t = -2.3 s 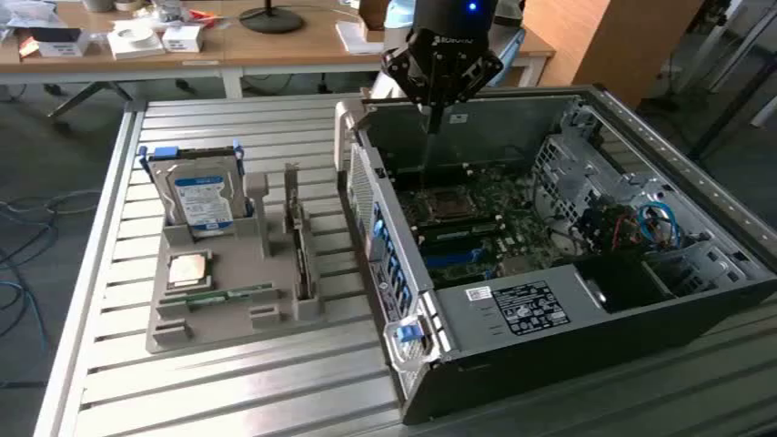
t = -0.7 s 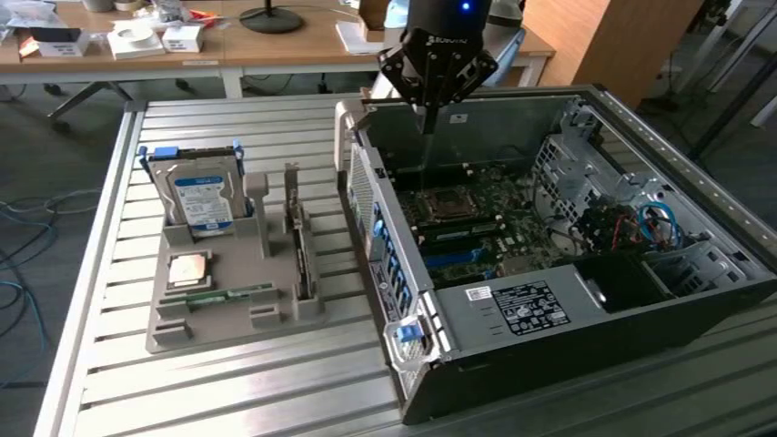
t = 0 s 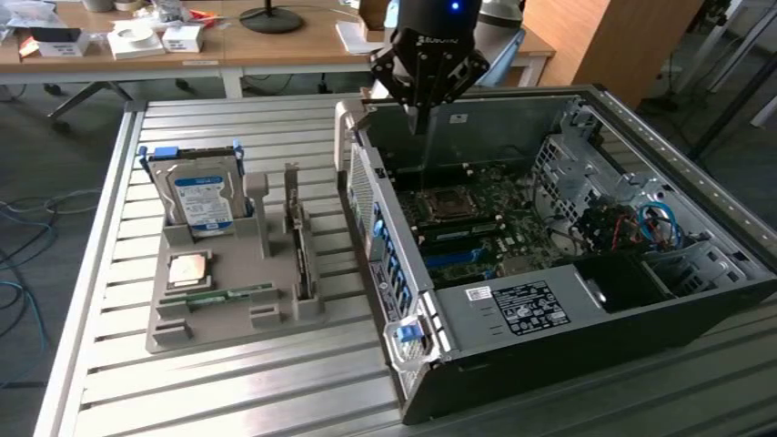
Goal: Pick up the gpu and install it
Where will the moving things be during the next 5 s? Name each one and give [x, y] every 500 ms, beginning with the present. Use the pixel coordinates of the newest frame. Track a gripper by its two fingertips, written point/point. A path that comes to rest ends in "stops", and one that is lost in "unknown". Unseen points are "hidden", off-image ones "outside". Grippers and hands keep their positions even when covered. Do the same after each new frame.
gripper: [417, 129]/[416, 129] [410, 130]/[410, 130] [405, 130]/[405, 130] [400, 131]/[400, 131] [394, 131]/[394, 131] [389, 132]/[389, 132] [384, 132]/[383, 132] [378, 133]/[377, 133] [373, 133]/[372, 134] [367, 134]/[367, 134] [361, 135]/[361, 135]

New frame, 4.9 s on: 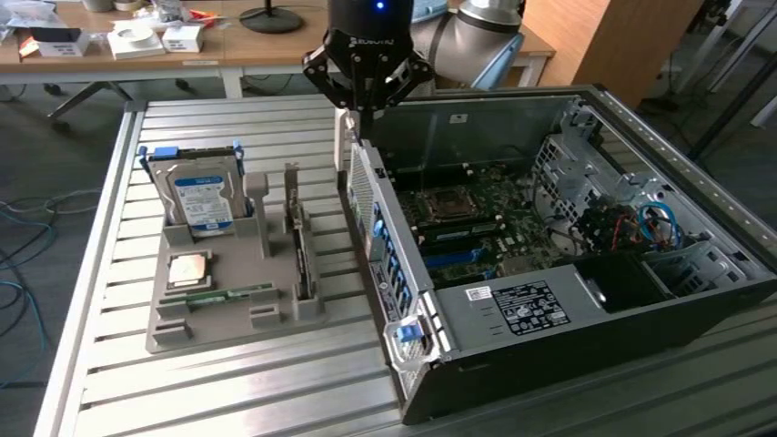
gripper: [363, 135]/[362, 135] [356, 135]/[356, 135] [351, 136]/[351, 136] [347, 137]/[346, 137] [341, 137]/[341, 137] [333, 138]/[333, 138] [325, 139]/[324, 139] [316, 140]/[316, 140] [308, 141]/[308, 141] [301, 141]/[300, 141] [295, 142]/[294, 142]

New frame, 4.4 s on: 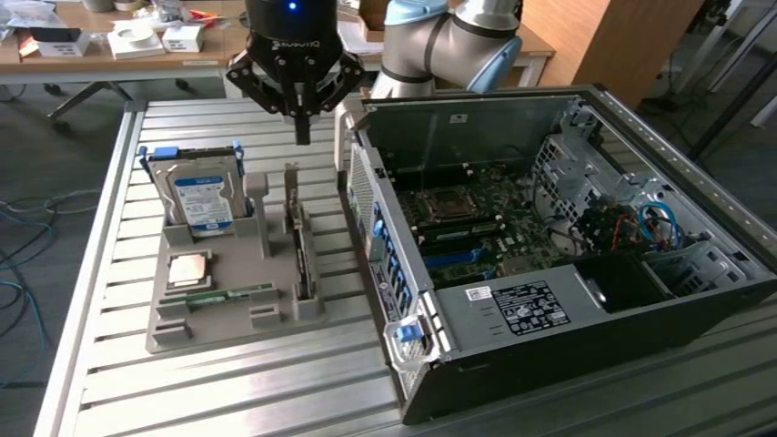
gripper: [302, 141]/[302, 141] [296, 142]/[296, 142] [291, 143]/[290, 143] [285, 143]/[285, 143] [280, 144]/[280, 144] [275, 144]/[274, 144] [273, 144]/[272, 144] [272, 144]/[272, 144] [273, 144]/[272, 144] [280, 144]/[280, 144] [282, 144]/[281, 144]

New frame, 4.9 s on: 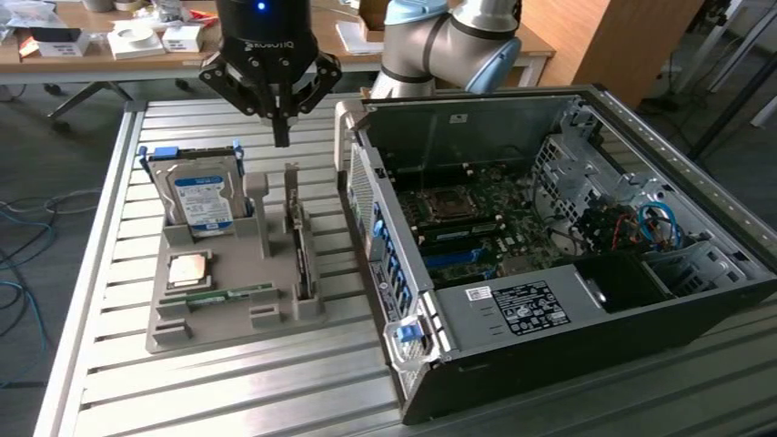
gripper: [282, 144]/[281, 144] [283, 146]/[282, 146] [283, 151]/[283, 151] [284, 156]/[284, 156] [285, 161]/[285, 161] [286, 162]/[285, 162] [286, 162]/[285, 162] [286, 162]/[285, 162] [292, 162]/[279, 163] [299, 161]/[271, 163] [306, 160]/[263, 162]

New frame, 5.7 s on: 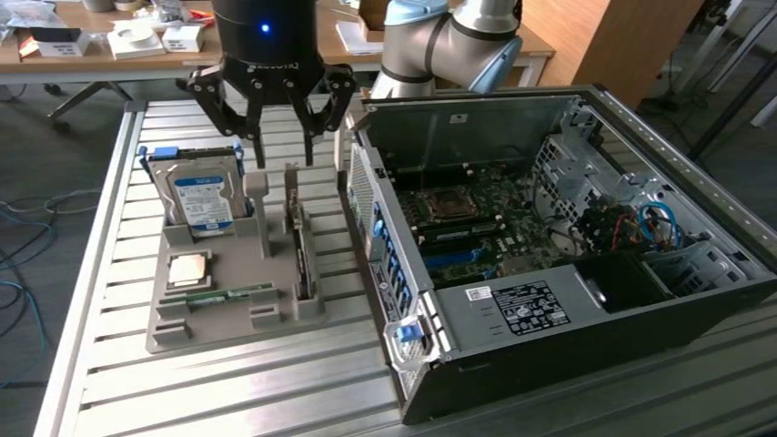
gripper: [307, 162]/[263, 165] [307, 167]/[264, 169] [307, 171]/[265, 174] [307, 175]/[266, 177] [307, 178]/[266, 181] [307, 181]/[266, 184] [307, 182]/[267, 184] [308, 184]/[267, 186] [308, 189]/[268, 191] [308, 193]/[268, 196] [308, 197]/[269, 200]

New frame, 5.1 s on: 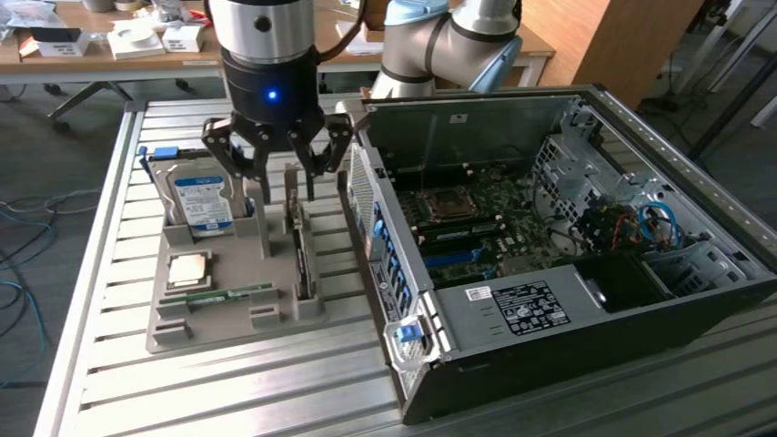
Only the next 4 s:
gripper: [308, 198]/[269, 200] [309, 201]/[270, 204] [309, 204]/[270, 207] [309, 204]/[270, 207] [308, 202]/[270, 205] [308, 204]/[270, 206] [308, 207]/[270, 210] [309, 211]/[271, 214] [309, 214]/[272, 217]

